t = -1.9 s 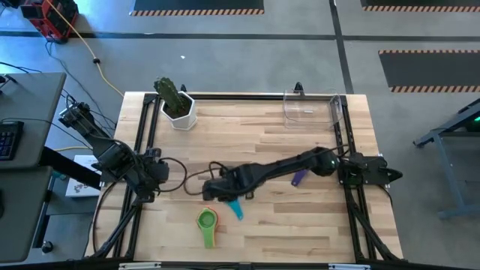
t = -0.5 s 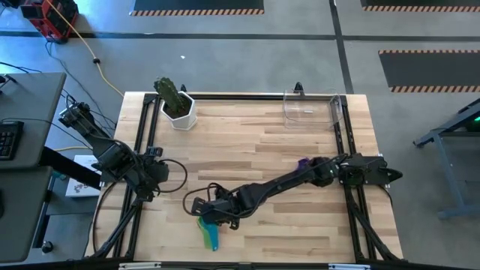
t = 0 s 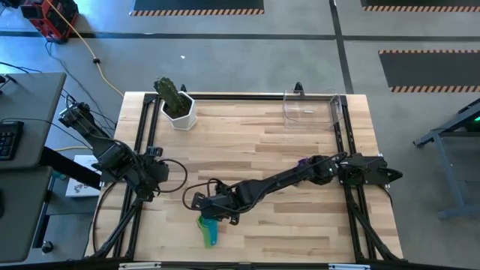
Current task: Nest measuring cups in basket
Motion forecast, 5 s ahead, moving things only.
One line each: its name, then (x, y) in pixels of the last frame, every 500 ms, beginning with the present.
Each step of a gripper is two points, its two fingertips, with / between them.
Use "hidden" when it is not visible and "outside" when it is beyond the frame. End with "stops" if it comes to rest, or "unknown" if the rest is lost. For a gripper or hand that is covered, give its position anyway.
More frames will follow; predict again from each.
teal measuring cup: (209, 228) (214, 221) (215, 220) (214, 221) (214, 222) (211, 226) (208, 227) stops
robot's left gripper: (166, 175)/(165, 180) (166, 175)/(165, 180) (165, 181)/(164, 186) (174, 194)/(174, 199) (180, 205)/(179, 210) (182, 207)/(180, 212) (181, 207)/(180, 211) (180, 207)/(179, 211) (181, 207)/(180, 212) (186, 201)/(185, 206) (192, 192)/(191, 196)
robot's right gripper: (204, 214)/(205, 215) (206, 214)/(207, 214) (219, 202)/(219, 202) (229, 206)/(230, 206) (228, 216)/(229, 216) (223, 231)/(223, 231) (215, 237)/(215, 237) (218, 234)/(218, 234) (237, 222)/(237, 222) (262, 203)/(263, 203) (256, 185)/(256, 185)

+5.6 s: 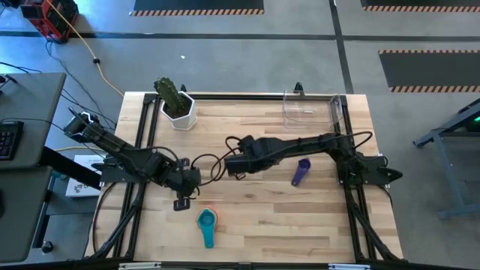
robot's left gripper: (194, 187)/(194, 192) (196, 182)/(196, 187) (194, 176)/(196, 180) (195, 174)/(196, 178) (195, 174)/(196, 178) (196, 171)/(197, 175) (196, 169)/(198, 173) (198, 167)/(199, 170) (198, 164)/(200, 168) (197, 169)/(198, 173) (186, 183)/(187, 187)
robot's right gripper: (254, 159)/(254, 159) (254, 145)/(254, 145) (255, 139)/(255, 139) (255, 139)/(255, 139) (264, 132)/(264, 131) (304, 143)/(305, 143) (303, 157)/(308, 156) (294, 166)/(300, 166) (295, 164)/(301, 164) (296, 166)/(297, 166) (290, 161)/(290, 160)

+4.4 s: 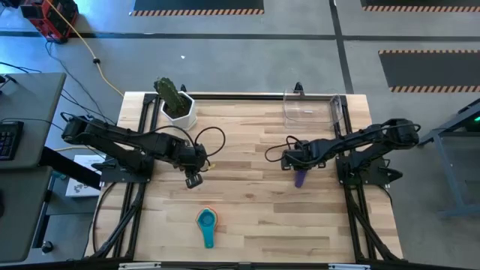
teal measuring cup: (207, 227) (207, 227) (207, 227) (207, 227) (207, 227) (209, 226) (221, 221) (225, 218) (226, 218) (231, 219) (238, 217)
green measuring cup: (207, 227) (207, 227) (207, 227) (207, 227) (207, 227) (209, 226) (221, 221) (225, 218) (226, 218) (231, 218) (238, 217)
orange measuring cup: (208, 225) (208, 225) (208, 225) (208, 225) (208, 225) (209, 224) (222, 220) (226, 217) (228, 216) (232, 217) (239, 215)
purple measuring cup: (301, 173) (296, 169) (288, 169) (283, 172) (283, 177) stops
robot's left gripper: (198, 167)/(199, 170) (188, 178)/(189, 182) (183, 195)/(183, 200) (184, 215)/(185, 219) (190, 228)/(191, 232) (199, 223)/(200, 226) (211, 218)/(212, 221) (215, 214)/(217, 217) (215, 220)/(216, 223) (224, 228)/(225, 231) (234, 222)/(235, 225)
robot's right gripper: (296, 166)/(297, 166) (292, 161)/(292, 161) (279, 157)/(280, 157) (277, 161)/(277, 161) (277, 166)/(277, 166) (277, 166)/(277, 166) (279, 166)/(279, 166) stops

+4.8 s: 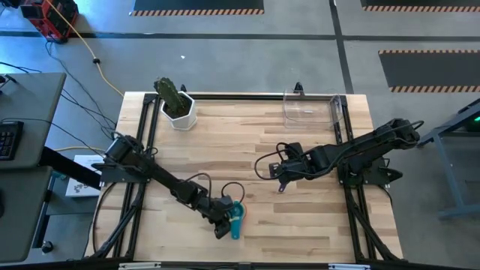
teal measuring cup: (235, 219) (242, 215) (248, 211) stops
green measuring cup: (235, 218) (242, 214) (248, 210) hidden hidden hidden hidden hidden hidden (247, 210) (247, 210)
orange measuring cup: (236, 217) (242, 213) (248, 208) stops
purple measuring cup: (285, 178) (279, 183) (272, 188) (263, 198) (253, 208) (249, 213) stops
robot's left gripper: (230, 226)/(231, 229) (240, 216)/(241, 219) (235, 218)/(236, 221) (226, 204)/(227, 208) (207, 190)/(208, 194) (194, 178)/(195, 182) (194, 177)/(195, 181) (194, 176)/(195, 180) (187, 174)/(189, 178) (181, 172)/(183, 175) (190, 176)/(190, 180)
robot's right gripper: (281, 167)/(281, 167) (282, 167)/(282, 167) (268, 177)/(268, 177) (252, 192)/(252, 192) (243, 199)/(243, 199) (242, 203)/(242, 203) (243, 204)/(245, 203) (242, 204)/(245, 202) (246, 196)/(248, 194) (265, 185)/(268, 183) (275, 190)/(278, 189)

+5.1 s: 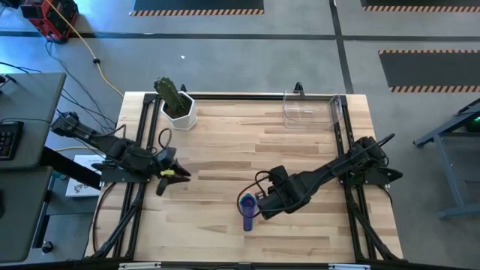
robot's right gripper: (275, 191)/(278, 190) (274, 195)/(277, 194) (272, 196)/(275, 196) (261, 202)/(264, 201) (255, 204)/(256, 204) (245, 199)/(246, 199) (246, 216)/(247, 216) (246, 216)/(246, 216) (244, 218)/(252, 217) (241, 222)/(258, 220) (240, 220)/(258, 219)

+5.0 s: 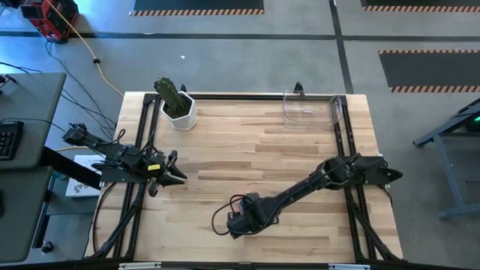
teal measuring cup: (247, 211) (247, 210) hidden hidden hidden hidden hidden hidden hidden hidden (277, 149)
robot's right gripper: (240, 220)/(258, 219) (243, 218)/(255, 218) (245, 215)/(252, 215) (244, 213)/(251, 212) (242, 214)/(249, 214) (241, 213)/(248, 212) (243, 205)/(250, 204) (244, 196)/(251, 195) (243, 190)/(250, 188) (248, 181)/(255, 178) (267, 171)/(273, 169)

